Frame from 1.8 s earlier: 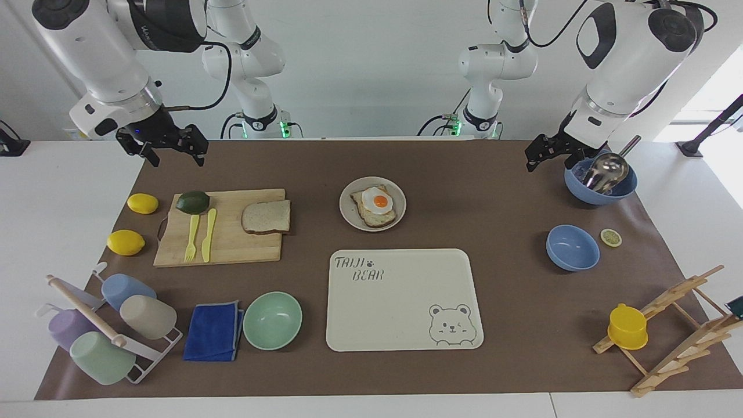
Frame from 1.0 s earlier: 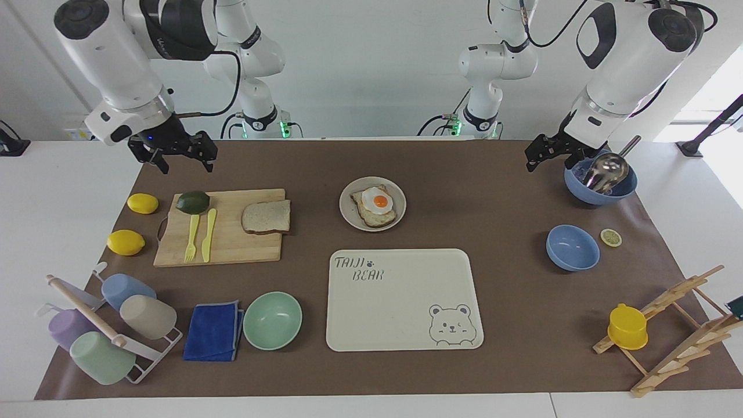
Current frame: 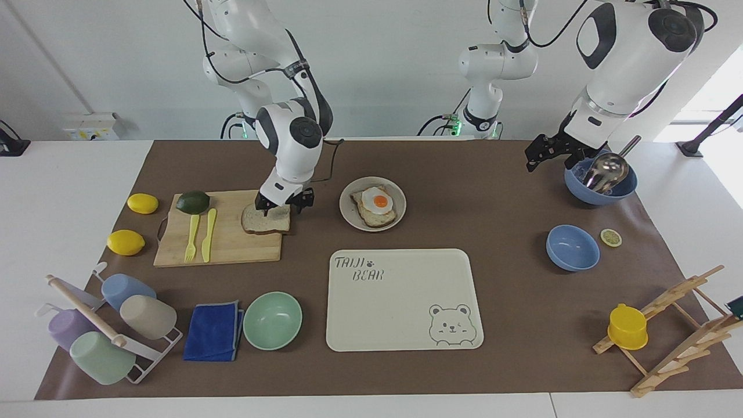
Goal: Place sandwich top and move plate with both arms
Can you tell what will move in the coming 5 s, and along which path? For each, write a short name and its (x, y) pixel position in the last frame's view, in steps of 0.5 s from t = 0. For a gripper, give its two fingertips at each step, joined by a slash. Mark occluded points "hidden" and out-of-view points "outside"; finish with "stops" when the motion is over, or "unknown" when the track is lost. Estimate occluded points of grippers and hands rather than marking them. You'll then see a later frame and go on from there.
plain bread slice: (266, 217) (266, 217) (266, 217) (266, 217) (292, 209) (340, 198) (371, 195) (377, 199) stops
robot's left gripper: (532, 168)/(567, 166) (532, 168)/(567, 166) (532, 168)/(567, 166) (532, 168)/(567, 166) (532, 168)/(567, 166) (532, 168)/(567, 166) (532, 168)/(567, 166) (532, 168)/(567, 166) (532, 168)/(567, 166) (530, 168)/(565, 166) (490, 175)/(524, 172)
robot's right gripper: (266, 214)/(296, 212) (264, 216)/(294, 215) (266, 217)/(295, 216) (271, 218)/(289, 217) (286, 209)/(289, 209) (359, 183)/(361, 182) (386, 184)/(388, 184) (392, 189)/(397, 188) (365, 195)/(395, 193) (234, 162)/(275, 162) (199, 176)/(239, 178)

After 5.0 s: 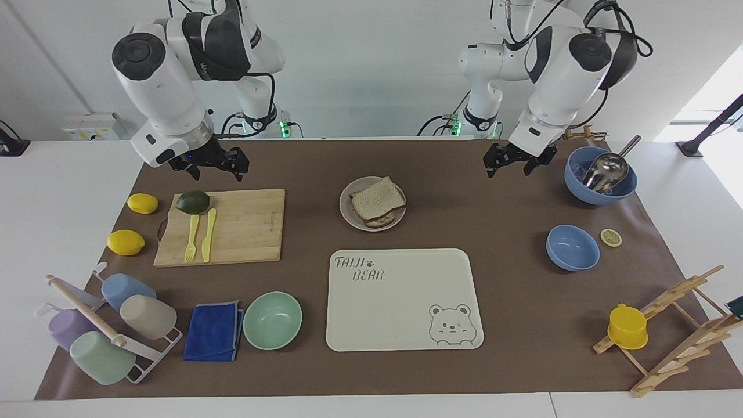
robot's left gripper: (493, 175)/(527, 172) (432, 185)/(462, 183) (405, 188)/(432, 187) (401, 189)/(426, 188) (399, 194)/(420, 193) (396, 194)/(417, 194) (394, 195)/(407, 195) (398, 196)/(400, 196) (399, 197)/(400, 197) (405, 200)/(407, 200) (420, 207)/(421, 208)
robot's right gripper: (199, 176)/(238, 178) (195, 169)/(235, 169) (183, 164)/(224, 164) (171, 164)/(211, 165) stops

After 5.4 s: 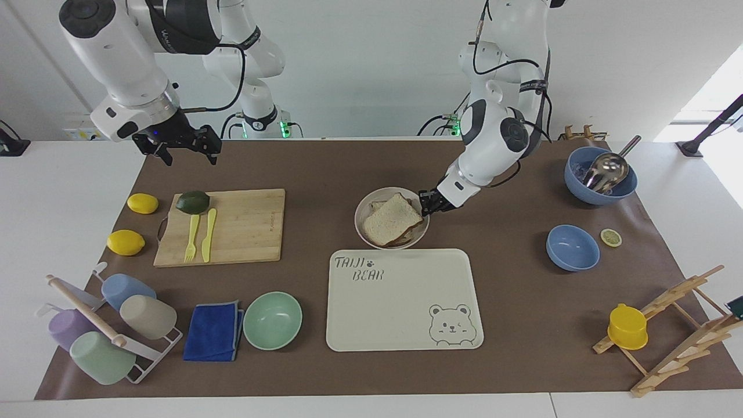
plain bread slice: (391, 219) (397, 266) (408, 287) (411, 292) stops
round beige plate: (391, 218) (397, 263) (407, 284) (410, 290) stops
bread slice with egg: (392, 221) (398, 265) (407, 285) (410, 291) stops
robot's left gripper: (428, 225)/(430, 225) (432, 257)/(434, 257) (441, 276)/(442, 276) (443, 280)/(444, 280) (449, 283)/(466, 281) (487, 269)/(516, 266) (528, 200)/(565, 198) (520, 171)/(555, 169) (526, 164)/(561, 161) (527, 160)/(563, 158) (531, 162)/(567, 160)

